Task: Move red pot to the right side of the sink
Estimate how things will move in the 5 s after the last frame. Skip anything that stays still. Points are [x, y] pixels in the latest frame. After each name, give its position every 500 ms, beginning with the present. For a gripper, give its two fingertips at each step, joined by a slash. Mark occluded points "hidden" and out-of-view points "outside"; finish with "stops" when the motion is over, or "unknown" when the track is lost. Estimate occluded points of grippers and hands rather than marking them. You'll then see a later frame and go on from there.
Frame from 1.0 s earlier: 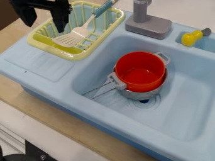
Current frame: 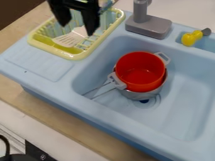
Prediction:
red pot with gray handles: [140, 72] [140, 72] [140, 72] [140, 72] [140, 72] [140, 72] [140, 72] [142, 74] [145, 78] [144, 77] [138, 68]
steel pan with wire handle: [136, 81] [136, 81] [136, 81] [136, 81] [136, 81] [136, 81] [137, 81] [138, 83] [141, 87] [140, 87] [136, 80]
black robot gripper: [63, 26]/[90, 35] [83, 35]/[107, 47] [103, 45]/[123, 58] [111, 51]/[130, 66] [115, 56]/[133, 70] [117, 58]/[135, 72] [119, 60]/[138, 74] [122, 63]/[139, 76] [125, 67]/[133, 74] [122, 66]/[126, 69] [116, 57]/[119, 61]

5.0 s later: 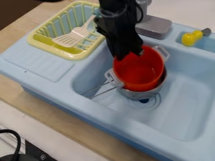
red pot with gray handles: [138, 68] [136, 56] [140, 54] [154, 68] [169, 82] [180, 93] [181, 95] [183, 96] stops
black robot gripper: [116, 57]/[119, 61] [110, 45]/[115, 48] [112, 43]/[117, 46] [125, 58]/[130, 61] [138, 73]/[144, 75] [149, 85]/[155, 87] [150, 86]/[160, 88] [152, 86]/[166, 88] [141, 79]/[161, 84] [127, 70]/[154, 78] [118, 64]/[150, 75]

